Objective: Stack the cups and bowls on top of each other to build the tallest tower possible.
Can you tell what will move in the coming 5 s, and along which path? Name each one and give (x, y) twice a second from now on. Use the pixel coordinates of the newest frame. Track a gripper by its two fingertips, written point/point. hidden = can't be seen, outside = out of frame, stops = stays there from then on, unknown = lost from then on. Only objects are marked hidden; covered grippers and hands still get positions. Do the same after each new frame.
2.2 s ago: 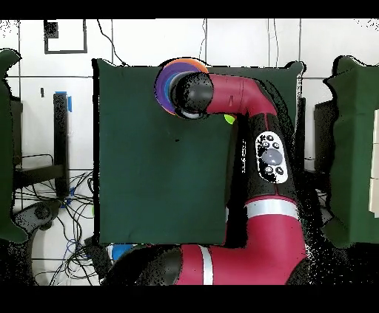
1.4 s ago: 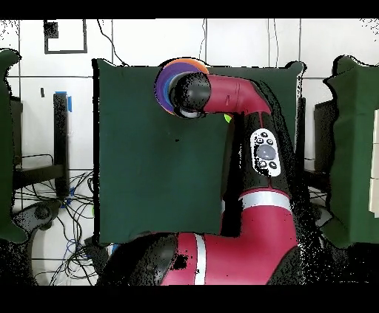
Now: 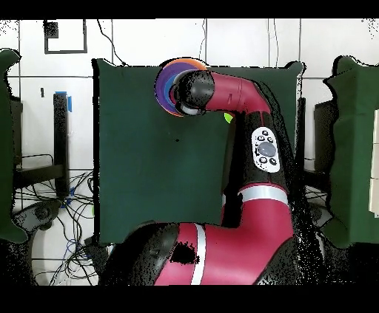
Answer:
pink cup: (181, 92) (181, 89) (183, 86) stops
gripper: (192, 97)/(192, 97) (191, 93)/(191, 93) (187, 86)/(198, 89) (187, 83)/(199, 87) (188, 79)/(199, 83) (194, 68)/(207, 73) (215, 63)/(228, 69) (241, 85)/(252, 91) (249, 107)/(259, 113) (246, 115)/(256, 121) (240, 113)/(250, 118)

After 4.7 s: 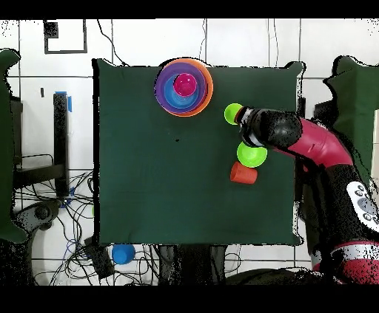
gripper: (243, 115)/(253, 121) (235, 109)/(245, 115) (227, 109)/(237, 114) (230, 114)/(240, 119) (229, 114)/(239, 119) (230, 111)/(240, 116) (235, 104)/(245, 108) (238, 102)/(248, 107) (243, 103)/(252, 108) (242, 103)/(251, 109) (237, 106)/(246, 111)

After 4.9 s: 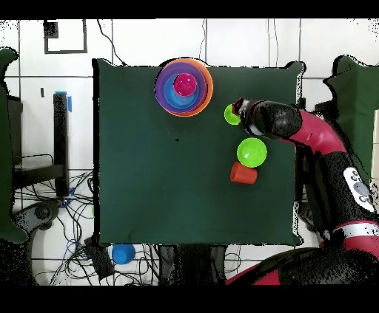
gripper: (237, 105)/(246, 110) (240, 109)/(250, 113) (245, 113)/(256, 117) (251, 116)/(261, 120) (252, 116)/(263, 120) (247, 121)/(257, 124) (242, 125)/(253, 128) (242, 125)/(252, 129) (244, 123)/(255, 126) (246, 120)/(257, 123) (239, 120)/(250, 123)

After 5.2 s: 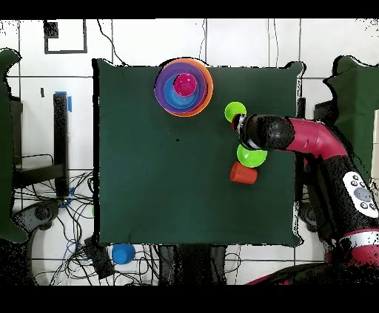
green cup: (235, 112) (233, 112) (234, 110) (229, 113) (225, 113) (226, 110) (220, 100) (204, 85) (192, 72) (196, 74) (201, 77)
gripper: (237, 120)/(248, 123) (231, 117)/(241, 120) (230, 115)/(240, 118) (237, 114)/(237, 114) (234, 113)/(234, 113) (237, 109)/(237, 109) (238, 102)/(238, 102) (217, 85)/(217, 85) (204, 69)/(204, 69) (207, 74)/(207, 74) (213, 79)/(213, 79)

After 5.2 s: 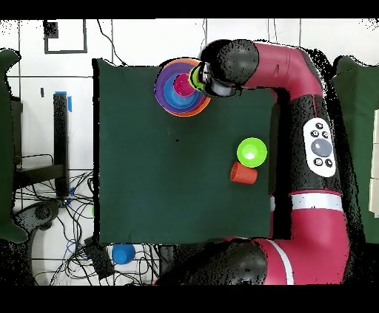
green cup: (203, 77) (206, 79) (200, 79) (191, 79) (189, 76) (190, 74) (191, 74) hidden hidden hidden hidden
gripper: (214, 79)/(214, 79) (219, 80)/(219, 80) (215, 80)/(215, 80) (204, 81)/(204, 81) (204, 75)/(204, 75) (207, 72)/(207, 72) (206, 74)/(206, 74) (203, 75)/(203, 75) (198, 73)/(198, 73) stops

